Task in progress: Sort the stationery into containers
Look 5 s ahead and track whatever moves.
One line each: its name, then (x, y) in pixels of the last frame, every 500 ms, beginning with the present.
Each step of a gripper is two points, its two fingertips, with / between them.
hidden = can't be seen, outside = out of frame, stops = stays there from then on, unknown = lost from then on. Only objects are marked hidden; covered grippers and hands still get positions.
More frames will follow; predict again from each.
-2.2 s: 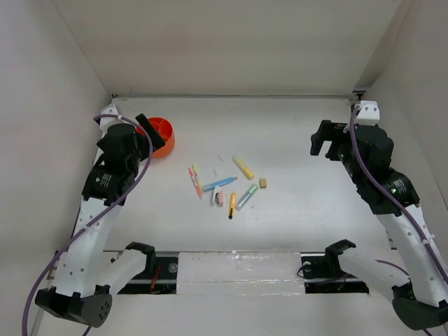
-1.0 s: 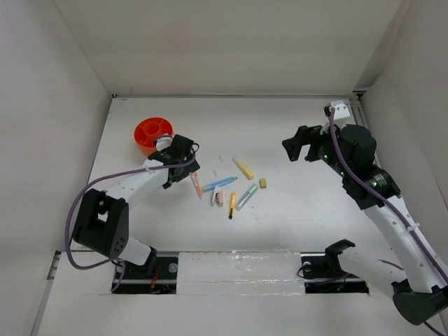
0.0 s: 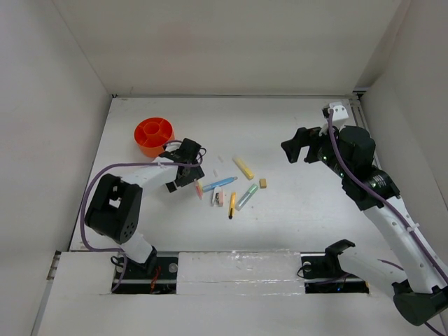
pink highlighter pen: (195, 183) (193, 183) (187, 187) (188, 179) (189, 172) (194, 173) (198, 174) (199, 174) (199, 174) (205, 173) (219, 171)
clear pen cap: (220, 158) (220, 158) (220, 158) (220, 158) (220, 158) hidden hidden hidden hidden hidden (234, 122)
robot's left gripper: (177, 187)/(196, 178) (176, 190)/(195, 181) (181, 187)/(188, 184) (183, 191)/(184, 190) (185, 166)/(187, 166) (198, 171)/(199, 171) (199, 171)/(201, 171) (199, 171)/(201, 171) (199, 171)/(200, 171) (205, 170)/(207, 170) (220, 170)/(221, 170)
robot's right gripper: (282, 142)/(306, 137) (283, 142)/(307, 136) (283, 141)/(307, 135) (274, 143)/(297, 137) (237, 157)/(246, 153) (218, 150)/(225, 147) (219, 155)/(226, 152) (218, 158)/(223, 156) (221, 157)/(221, 157) (234, 156)/(234, 156) (237, 117)/(237, 117)

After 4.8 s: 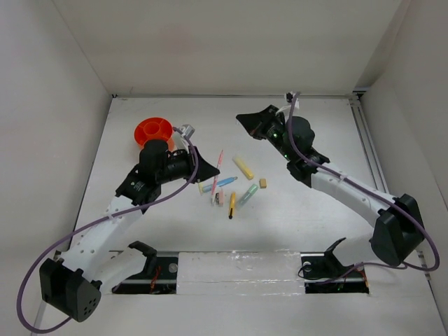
clear pen cap: (237, 119) (229, 128) (225, 134) (224, 138) stops
robot's right gripper: (238, 116)/(238, 116) (231, 123)/(231, 123) (227, 130)/(227, 130) (226, 133)/(226, 133) (225, 132)/(225, 132) (226, 130)/(226, 130) (225, 130)/(225, 130) (224, 132)/(224, 132) (225, 131)/(225, 131) (225, 130)/(225, 130) (222, 133)/(222, 133)

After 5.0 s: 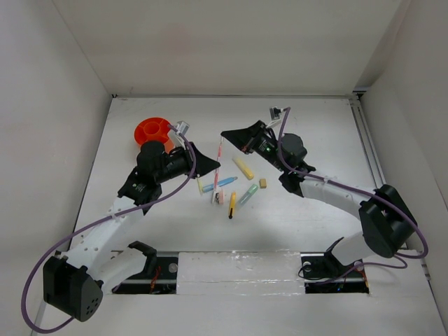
pink highlighter pen: (218, 165) (218, 165) (218, 165) (218, 164) (216, 162) (215, 161) (213, 159) (210, 152) (206, 145) (179, 120) hidden
clear pen cap: (222, 138) (221, 139) (219, 140) (219, 139) (218, 142) (217, 141) (214, 139) (209, 132) (203, 126) (171, 104) hidden
robot's left gripper: (219, 163)/(219, 163) (218, 163)/(219, 163) (219, 163)/(220, 163) (219, 161)/(219, 161) (216, 159)/(217, 159) (215, 155)/(216, 155) (213, 156)/(214, 156) (213, 158)/(214, 158) (207, 143)/(208, 143) (172, 113)/(173, 112) (134, 100)/(136, 100)
robot's right gripper: (223, 132)/(223, 132) (221, 134)/(221, 134) (219, 135)/(219, 135) (220, 133)/(220, 133) (218, 137)/(218, 137) (217, 135)/(217, 135) (214, 136)/(214, 136) (213, 139)/(214, 139) (216, 141)/(223, 140) (240, 147)/(248, 144) (235, 160)/(243, 155)

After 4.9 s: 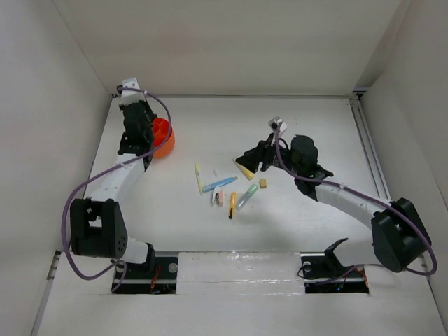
robot's left gripper: (139, 101)/(141, 100) (133, 106)/(135, 106) (134, 114)/(135, 114) (134, 120)/(136, 119) (137, 125)/(139, 124) (132, 130)/(143, 127) (108, 105)/(135, 95) (128, 85)/(153, 74) (188, 144)/(211, 135) (187, 172)/(207, 164) (188, 183)/(203, 177)
robot's right gripper: (236, 159)/(244, 153) (233, 164)/(240, 157) (232, 166)/(239, 159) (231, 166)/(238, 159) (231, 166)/(238, 159) (230, 167)/(237, 161) (227, 167)/(240, 156) (246, 147)/(267, 141) (255, 145)/(279, 141) (253, 146)/(276, 141) (251, 146)/(273, 141)

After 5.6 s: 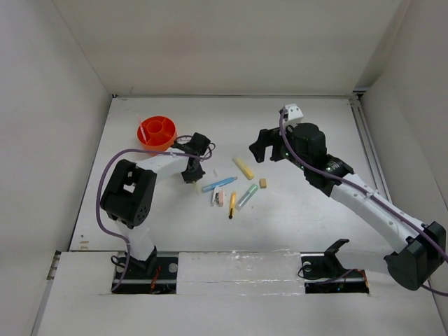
thin yellow highlighter pen: (195, 179) (182, 163) (169, 154) (167, 158) (167, 159) (193, 160) (213, 162) (213, 160) stops
clear pen cap: (215, 172) (215, 172) (215, 172) hidden hidden hidden (227, 117) (223, 121) (219, 125) (215, 127) (213, 126)
robot's left gripper: (193, 181)/(195, 181) (185, 173)/(187, 173) (164, 156)/(165, 155) (161, 158)/(162, 157) (160, 158)/(162, 157) (176, 156)/(177, 156) (218, 164)/(219, 164) (219, 162)/(220, 162) (213, 159)/(214, 159) stops
robot's right gripper: (250, 146)/(272, 139) (228, 153)/(248, 144) (212, 165)/(226, 157) (212, 175)/(222, 168) (213, 175)/(217, 172) (217, 172)/(217, 172) (228, 113)/(228, 113) (220, 123)/(220, 123) (220, 126)/(220, 126) (216, 125)/(216, 125) (214, 126)/(214, 126)

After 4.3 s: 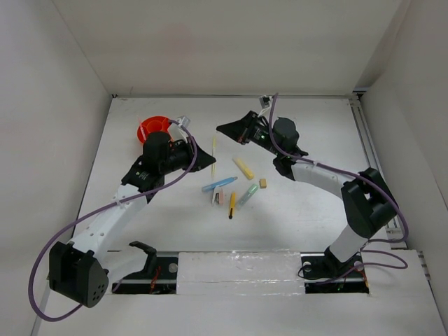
robot's right gripper: (218, 127)/(218, 127) (214, 125)/(214, 125) stops

